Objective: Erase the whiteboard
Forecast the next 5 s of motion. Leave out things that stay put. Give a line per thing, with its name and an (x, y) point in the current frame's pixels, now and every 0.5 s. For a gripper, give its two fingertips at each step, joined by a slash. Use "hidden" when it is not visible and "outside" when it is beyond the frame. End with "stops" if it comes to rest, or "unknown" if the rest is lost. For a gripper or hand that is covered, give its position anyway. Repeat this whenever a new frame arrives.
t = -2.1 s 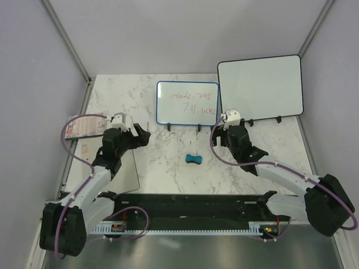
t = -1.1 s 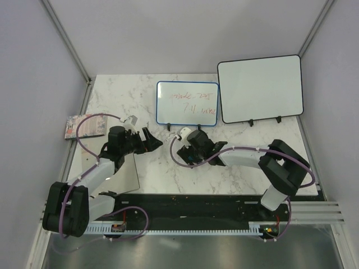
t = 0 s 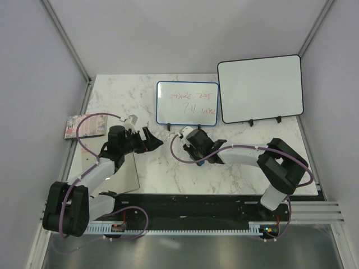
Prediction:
blue bone-shaped eraser: (197, 159) (199, 158) (200, 154) (201, 153) hidden hidden (202, 133) (206, 127) (206, 120) hidden hidden
robot's left gripper: (150, 144)/(162, 143) (149, 133)/(162, 130) (151, 126)/(164, 123) (152, 127)/(164, 123) (153, 127)/(165, 124) (153, 124)/(165, 121) (148, 106)/(156, 101) (154, 83)/(160, 83) (163, 87)/(169, 87) (168, 89)/(170, 90) (171, 89)/(171, 89)
robot's right gripper: (193, 157)/(196, 154) (195, 155)/(198, 153) (195, 151)/(201, 147) (196, 152)/(205, 146) (200, 155)/(204, 152) (199, 153)/(204, 150) (202, 137)/(207, 135) (207, 131)/(212, 130) (206, 123)/(212, 121) (202, 112)/(207, 111) (204, 108)/(209, 107)

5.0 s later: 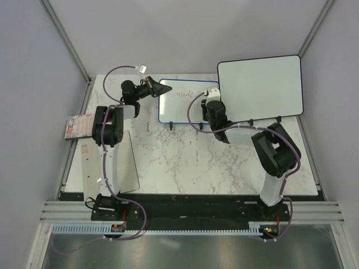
blue-framed whiteboard: (189, 101) (185, 101) (185, 101) (183, 101) (182, 101) (180, 101) stops
blue bone-shaped eraser: hidden hidden hidden hidden hidden hidden hidden hidden (204, 101) (198, 101) (199, 92)
robot's left gripper: (171, 89)/(171, 89) (167, 89)/(167, 89) (166, 90)/(166, 90) (164, 91)/(164, 91) (162, 92)/(162, 92) (159, 93)/(159, 93) stops
robot's right gripper: (205, 108)/(210, 107) (198, 104)/(202, 104) (174, 111)/(179, 109) (191, 103)/(196, 102) (196, 102)/(201, 101) (187, 108)/(191, 107) (200, 103)/(205, 103) (206, 104)/(211, 104) (203, 104)/(208, 103) (197, 105)/(202, 103) (198, 96)/(202, 95)

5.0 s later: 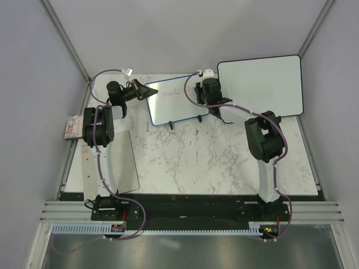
blue bone-shaped eraser: (199, 91) (196, 85) (187, 88) (170, 92) (160, 95) (157, 95) hidden hidden hidden hidden hidden
robot's right gripper: (198, 95)/(203, 94) (195, 89)/(199, 88) (185, 93)/(190, 91) (169, 97)/(174, 95) (157, 100)/(162, 99) (155, 100)/(160, 99) (162, 97)/(166, 97) (172, 91)/(177, 91) (193, 89)/(198, 89) (201, 93)/(206, 93) (203, 98)/(208, 98)

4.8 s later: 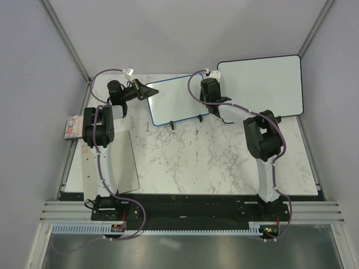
robot's right gripper: (204, 96)/(208, 97) (203, 100)/(208, 100) (202, 99)/(207, 99) (189, 98)/(194, 97) (168, 98)/(173, 96) (163, 104)/(168, 102) (161, 106)/(165, 105) (163, 103)/(168, 102) (171, 96)/(176, 96) (184, 90)/(188, 90) (168, 96)/(173, 95)

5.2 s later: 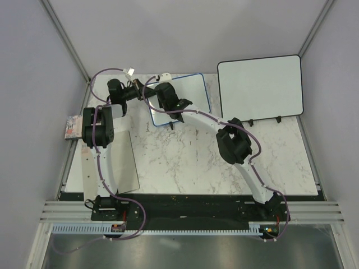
robot's left gripper: (158, 93)/(159, 93) (158, 93)/(159, 93) (159, 93)/(159, 93) (159, 93)/(159, 93) (160, 93)/(160, 93) (160, 93)/(160, 93) (160, 94)/(160, 94) (159, 98)/(160, 98) (159, 107)/(161, 106) (147, 108)/(158, 106) (138, 110)/(141, 109)
robot's right gripper: (162, 99)/(167, 98) (164, 98)/(169, 97) (199, 87)/(203, 87) (202, 88)/(207, 88) (196, 103)/(201, 102) (202, 103)/(208, 103) (206, 107)/(211, 106) (204, 145)/(209, 144) (200, 151)/(211, 149) (198, 149)/(211, 147) (199, 144)/(211, 142)

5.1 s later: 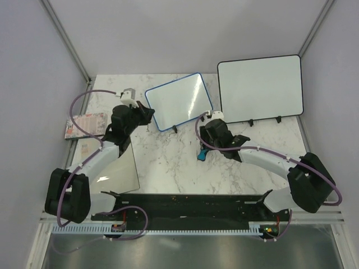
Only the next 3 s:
blue-framed whiteboard: (179, 102) (179, 102) (179, 101) (178, 96) stops
robot's left gripper: (152, 110)/(152, 110) (181, 134)/(181, 134) (177, 133)/(177, 133) (171, 127)/(171, 127) (167, 127)/(167, 127) (160, 117)/(176, 121) unknown
robot's right gripper: (201, 142)/(213, 140) (210, 132)/(210, 132) (213, 131)/(213, 131) (215, 133)/(215, 133) (215, 135)/(215, 135) (208, 137)/(225, 136) unknown

